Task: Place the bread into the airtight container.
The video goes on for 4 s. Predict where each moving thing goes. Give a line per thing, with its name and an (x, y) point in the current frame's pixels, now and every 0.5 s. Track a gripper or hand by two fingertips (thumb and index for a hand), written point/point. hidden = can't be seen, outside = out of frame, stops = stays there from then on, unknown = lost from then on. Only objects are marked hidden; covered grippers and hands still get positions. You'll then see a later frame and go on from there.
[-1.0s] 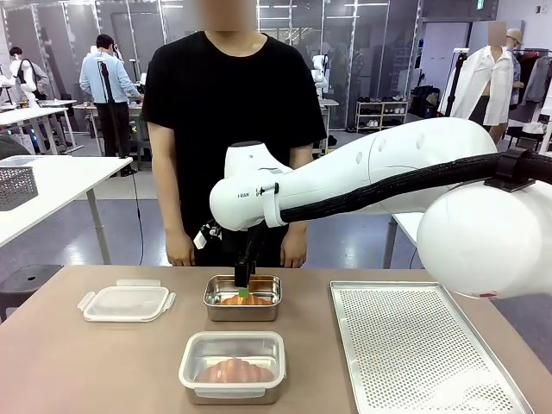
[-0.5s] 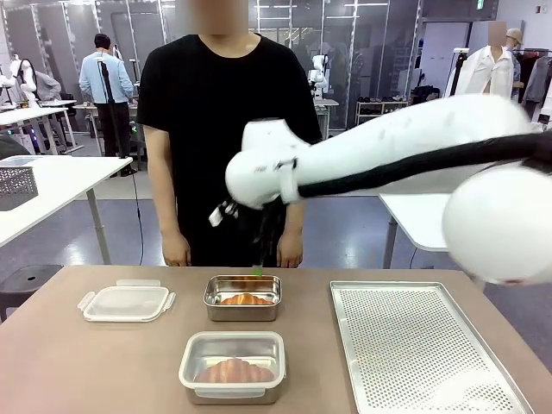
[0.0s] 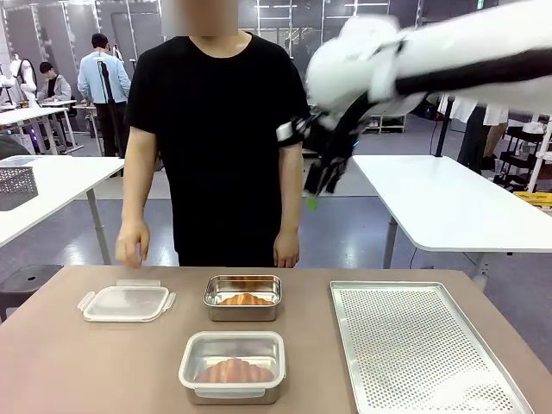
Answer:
clear plastic lid: (127, 302) (136, 292) (223, 235) (245, 287) stops
human hand on the left: (143, 260)/(135, 267) (154, 264)/(146, 273) (209, 219)/(210, 235) (215, 289)/(209, 300) (217, 287)/(210, 306) (220, 284)/(212, 311) (223, 282)/(213, 317) (215, 265)/(210, 285) (209, 252)/(207, 260)
human hand on the right: (276, 264)/(280, 271) (260, 254)/(261, 264) (248, 228)/(244, 240) (276, 290)/(285, 298) (270, 292)/(278, 304) (265, 293)/(271, 310) (259, 295)/(264, 317) (308, 273)/(313, 283) (347, 255)/(352, 257)
robot's right gripper: (325, 198)/(308, 211) (424, 144)/(393, 152) (520, 101)/(478, 104) outside/(528, 70) outside/(533, 70) stops

